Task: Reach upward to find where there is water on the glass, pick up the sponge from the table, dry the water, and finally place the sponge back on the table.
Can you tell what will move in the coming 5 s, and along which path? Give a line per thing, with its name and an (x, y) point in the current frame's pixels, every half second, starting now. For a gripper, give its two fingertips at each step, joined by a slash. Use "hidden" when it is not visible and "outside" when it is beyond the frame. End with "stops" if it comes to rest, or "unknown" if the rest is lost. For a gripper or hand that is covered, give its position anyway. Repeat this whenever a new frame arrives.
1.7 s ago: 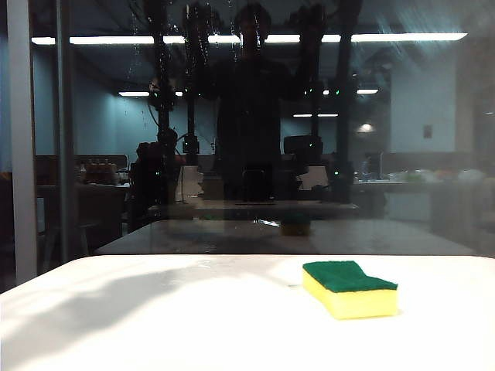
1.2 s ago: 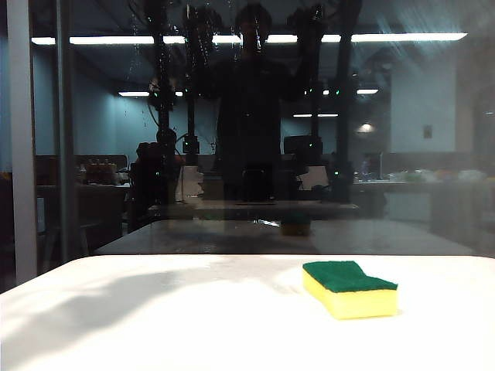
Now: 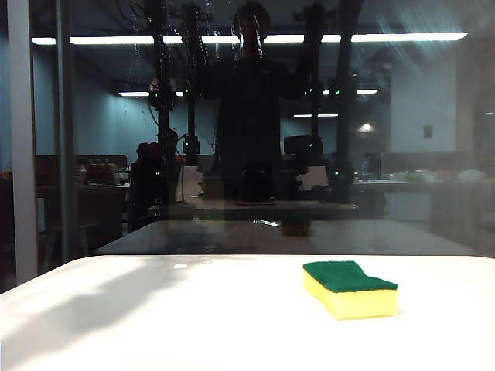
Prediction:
robot's left gripper: outside outside outside outside (158, 6)/outside (195, 51)/outside (211, 160)/(261, 108) (255, 263)/(308, 216) (282, 260)/(332, 208) (293, 268)/(348, 225) (309, 303)/(370, 262)

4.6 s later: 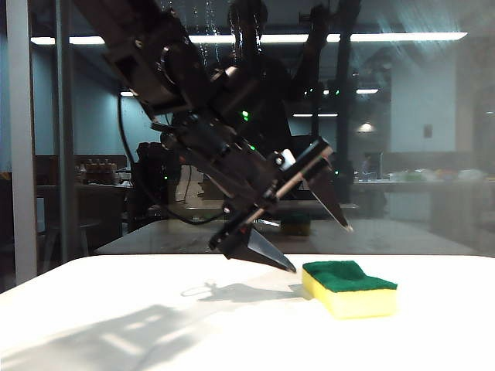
yellow and green sponge: (350, 289) (350, 289) (354, 290) (361, 287) (369, 238) (364, 87) (362, 2) hidden hidden hidden hidden
robot's left gripper: (297, 271)/(353, 229) (310, 303)/(371, 262) (324, 301)/(368, 273) (342, 292)/(347, 289) (356, 224)/(360, 221) (358, 65)/(362, 61) outside outside outside outside outside

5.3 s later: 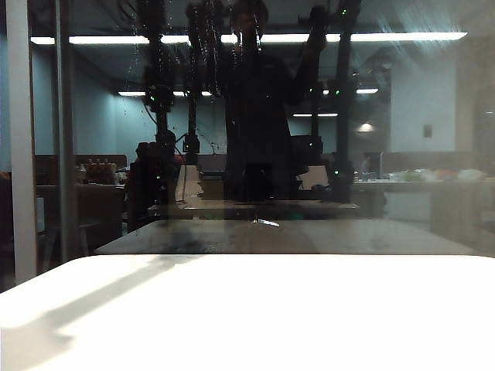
robot's left gripper: outside outside outside outside outside outside outside outside outside (211, 13)/(213, 12) (225, 29)/(228, 28)

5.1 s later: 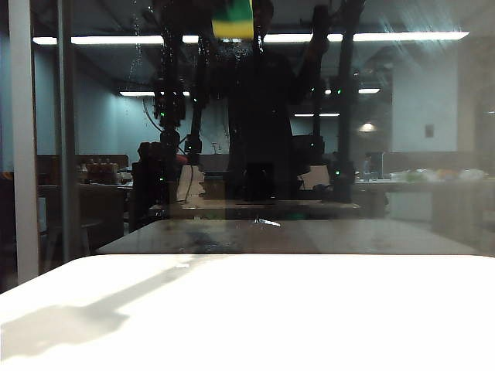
yellow and green sponge: (233, 15) hidden (241, 15) (254, 22) (199, 11) (145, 2) hidden hidden hidden hidden hidden
robot's left gripper: outside outside (232, 7)/(234, 6) (261, 23)/(264, 22) outside outside outside outside outside outside outside

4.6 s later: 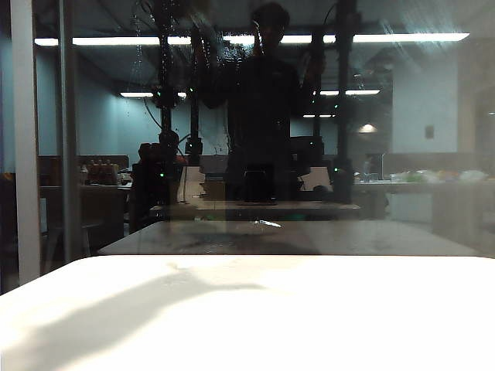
yellow and green sponge: hidden hidden hidden (144, 16) (144, 68) (144, 166) (157, 256) (169, 296) (180, 295) (192, 274) (188, 249)
robot's left gripper: outside outside outside outside (129, 42)/(132, 38) (129, 166)/(133, 162) (142, 266)/(147, 262) (137, 322)/(162, 299) (139, 314)/(179, 274) (139, 308)/(186, 264) (162, 249)/(186, 224)

